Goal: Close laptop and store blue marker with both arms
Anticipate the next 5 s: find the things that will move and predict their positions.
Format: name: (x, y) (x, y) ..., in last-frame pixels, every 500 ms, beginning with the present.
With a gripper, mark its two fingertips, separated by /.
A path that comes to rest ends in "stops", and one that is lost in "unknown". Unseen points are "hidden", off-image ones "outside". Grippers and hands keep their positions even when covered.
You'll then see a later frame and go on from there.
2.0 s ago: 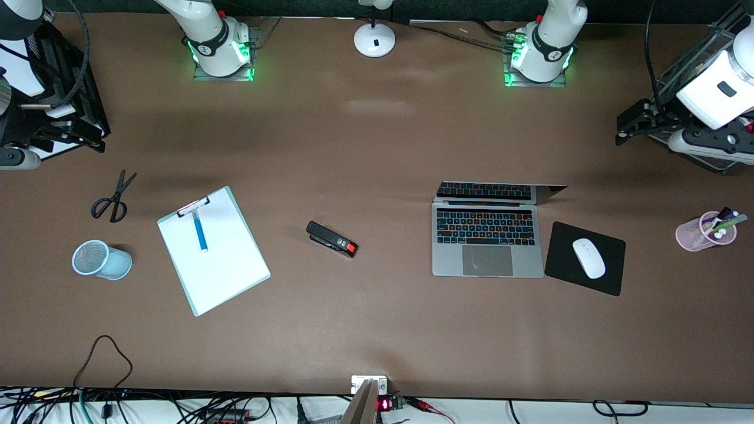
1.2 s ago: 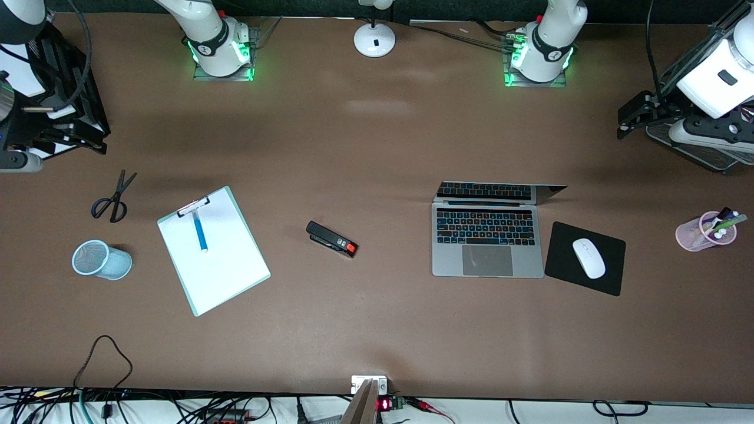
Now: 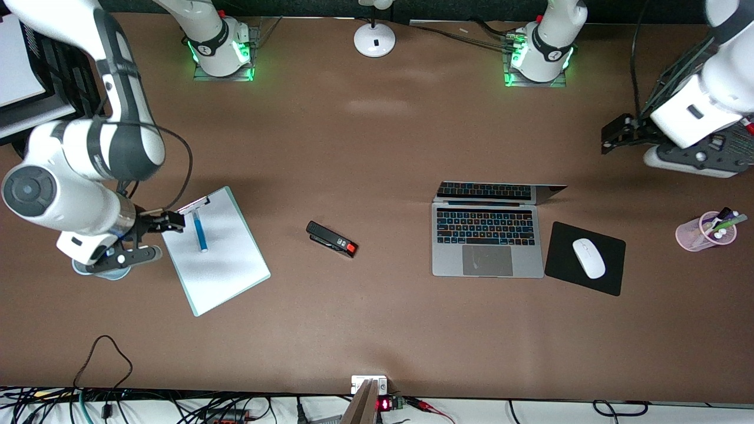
blue marker: (199, 231) (199, 231) (199, 231) (199, 231) (199, 231) (199, 231) (199, 231) (197, 233) (173, 237) (135, 252) (108, 254)
robot's left gripper: (603, 150)/(649, 158) (564, 157)/(607, 163) (533, 154)/(573, 158) (518, 157)/(555, 159) (507, 173)/(543, 176) (495, 185)/(529, 189) (491, 199)/(525, 203) (482, 215)/(515, 219) (475, 226)/(508, 232) (467, 240)/(499, 245) (462, 246)/(493, 251)
robot's right gripper: (141, 239)/(179, 230) (159, 256)/(193, 245) (174, 258)/(206, 248) (183, 256)/(212, 244) (188, 253)/(213, 243) (195, 252)/(209, 246) (199, 251)/(206, 247) (198, 253)/(204, 251) (175, 263)/(182, 260) (143, 266)/(149, 260) (121, 259)/(125, 252)

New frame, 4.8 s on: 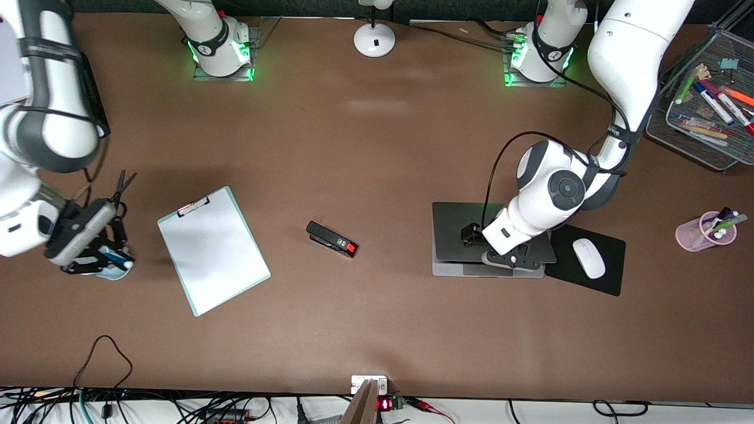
blue marker: (112, 256) (102, 252) (96, 246) (91, 240) (91, 239) (95, 239) (93, 240) (88, 245) (93, 249) (99, 255) (101, 259)
robot's left gripper: (465, 243)/(496, 249) (461, 248)/(491, 254) (459, 249)/(488, 255) (460, 256)/(490, 262) (482, 243)/(518, 249) (523, 217)/(564, 221) (543, 193)/(589, 196) (556, 168)/(604, 170) (573, 148)/(624, 149) (599, 131)/(652, 133) (609, 131)/(662, 136)
robot's right gripper: (122, 268)/(127, 261) (124, 246)/(126, 239) (104, 231)/(106, 225) (99, 232)/(100, 226) (96, 232)/(97, 226) (104, 229)/(105, 223) (99, 230)/(101, 224) (89, 238)/(91, 233) (100, 242)/(101, 237) (92, 245)/(96, 234) (60, 251)/(71, 217)

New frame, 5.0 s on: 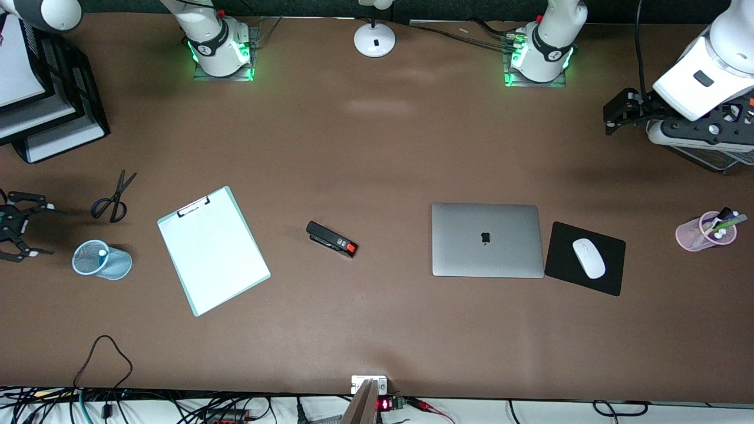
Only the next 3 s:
robot's right gripper: (58, 251)/(69, 216) (59, 240)/(73, 201) (90, 224)/(114, 193) (108, 199)/(140, 193) (75, 170)/(119, 171) (42, 144)/(86, 147) (44, 128)/(90, 130)

